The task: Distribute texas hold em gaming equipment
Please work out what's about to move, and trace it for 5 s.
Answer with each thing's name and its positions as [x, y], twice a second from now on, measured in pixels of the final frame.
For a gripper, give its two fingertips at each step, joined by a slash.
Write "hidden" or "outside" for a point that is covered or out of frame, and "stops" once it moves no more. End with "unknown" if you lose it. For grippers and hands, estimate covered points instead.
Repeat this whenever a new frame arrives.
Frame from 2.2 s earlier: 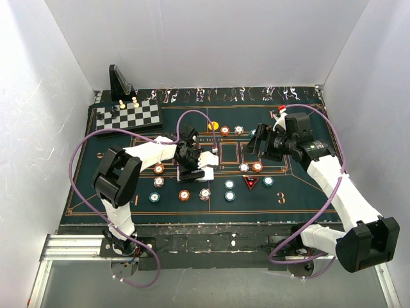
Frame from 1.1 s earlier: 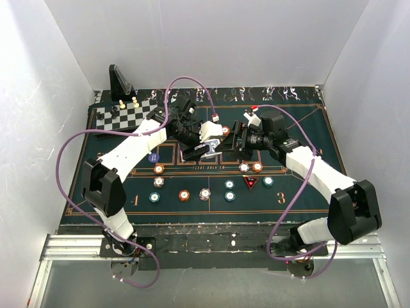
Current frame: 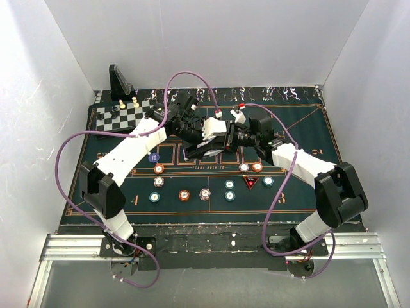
deck of blue-backed playing cards: [204, 151] [203, 150] [198, 155] [194, 158] [193, 155] [190, 155] [189, 158] [188, 158] [189, 162] [189, 166] [189, 167]
blue-backed playing card: [205, 150] [204, 146] [200, 153] [196, 155] [195, 152] [193, 153] [192, 155] [191, 155] [191, 160] [193, 164] [193, 166]
robot's left gripper: [201, 143]/[203, 157] [200, 138]/[203, 161] [194, 141]/[198, 166] [190, 147]/[194, 172] [188, 146]/[191, 169] [187, 147]/[190, 170] [185, 153]/[188, 173] [183, 154]/[187, 171] [183, 158]/[186, 174] [182, 163]/[184, 178] [181, 164]/[183, 180]
robot's right gripper: [205, 147]/[207, 148] [206, 150]/[207, 151] [201, 154]/[202, 155] [200, 154]/[201, 155] [198, 152]/[199, 153] [194, 154]/[195, 155] [190, 158]/[191, 159] [189, 157]/[190, 158] [187, 158]/[192, 162] [192, 159]/[198, 162] [195, 161]/[199, 163]

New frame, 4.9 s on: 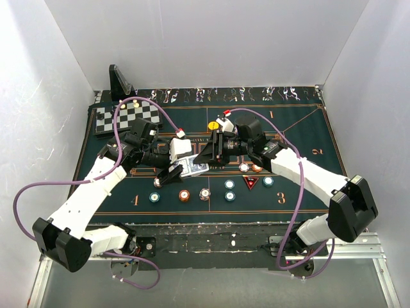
blue-backed playing card: [193, 166] [193, 166] [193, 166] [193, 166] [194, 165] [197, 165] [201, 164] [204, 163] [206, 163] [208, 162] [212, 162]
robot's right gripper: [194, 160]/[198, 163] [201, 160]/[204, 162] [206, 159]/[212, 161] [196, 168]/[203, 171] [198, 164]/[201, 166] [201, 166]/[204, 168] [206, 165]/[209, 167] [210, 162]/[214, 164] [212, 161]/[214, 162] [215, 163]/[218, 164] [222, 163]/[222, 163]

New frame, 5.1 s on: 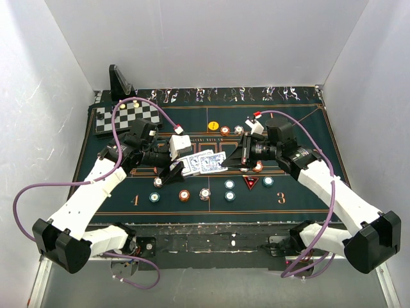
deck of blue-backed playing cards: [190, 166] [190, 165] [189, 167] [188, 171] stops
blue-backed playing card: [213, 162] [217, 154] [210, 143] [200, 133] hidden hidden hidden hidden [154, 153] stops
blue-backed playing card: [201, 162] [200, 161] [199, 162] [200, 165] [199, 166] stops
robot's left gripper: [181, 164]/[185, 179] [181, 164]/[185, 178] [180, 164]/[184, 180] [177, 169]/[180, 185] stops
robot's right gripper: [222, 163]/[222, 163] [226, 152]/[226, 152] [234, 125]/[234, 125] [202, 134]/[202, 134] [171, 150]/[171, 150] [167, 150]/[167, 150] [166, 149]/[178, 155] [191, 123]/[202, 132] [211, 137]/[220, 145] [200, 158]/[209, 162] [201, 163]/[204, 164]

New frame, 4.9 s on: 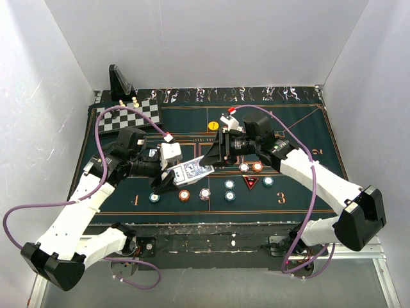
blue-backed playing card: [199, 168] [201, 169] [202, 168] [206, 166] [208, 164] [208, 165] [208, 165] [207, 166] [210, 163] [215, 156] [220, 140]
robot's right gripper: [200, 162]/[205, 164] [202, 164]/[205, 165] [208, 162]/[211, 163] [214, 160]/[216, 160] [218, 157]/[219, 158] [221, 152]/[225, 154] [214, 160]/[220, 164] [216, 163]/[217, 163] [220, 159]/[220, 159] [224, 152]/[224, 152] [230, 138]/[230, 138]

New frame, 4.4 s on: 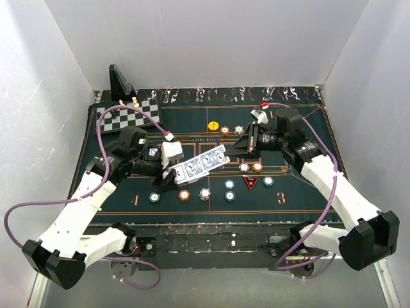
blue-backed playing card: [215, 158] [220, 142] [224, 127] [218, 125] [210, 126] [205, 128] stops
robot's right gripper: [224, 152]/[224, 152] [230, 140]/[230, 140] [234, 123]/[234, 123] [223, 115]/[223, 115] [211, 121]/[211, 121] [211, 115]/[219, 122] [214, 109]/[222, 116] [202, 149]/[211, 155] [202, 162]/[206, 164] [204, 162]/[206, 163] [210, 160]/[211, 160]

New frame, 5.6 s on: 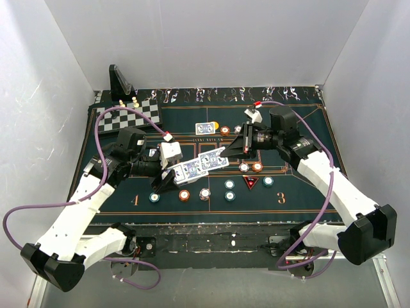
blue-backed playing card: [213, 159] [231, 155] [235, 161] [232, 161] [239, 162] [248, 165] [252, 167] [253, 171] stops
robot's right gripper: [221, 153]/[221, 153] [240, 148]/[240, 148] [242, 159]/[242, 159] [237, 158]/[237, 158] [239, 163]/[239, 163] [251, 164]/[251, 164] [260, 164]/[260, 164] [262, 168]/[267, 171] [255, 145]/[267, 155] [211, 154]/[222, 159] [195, 167]/[206, 170]

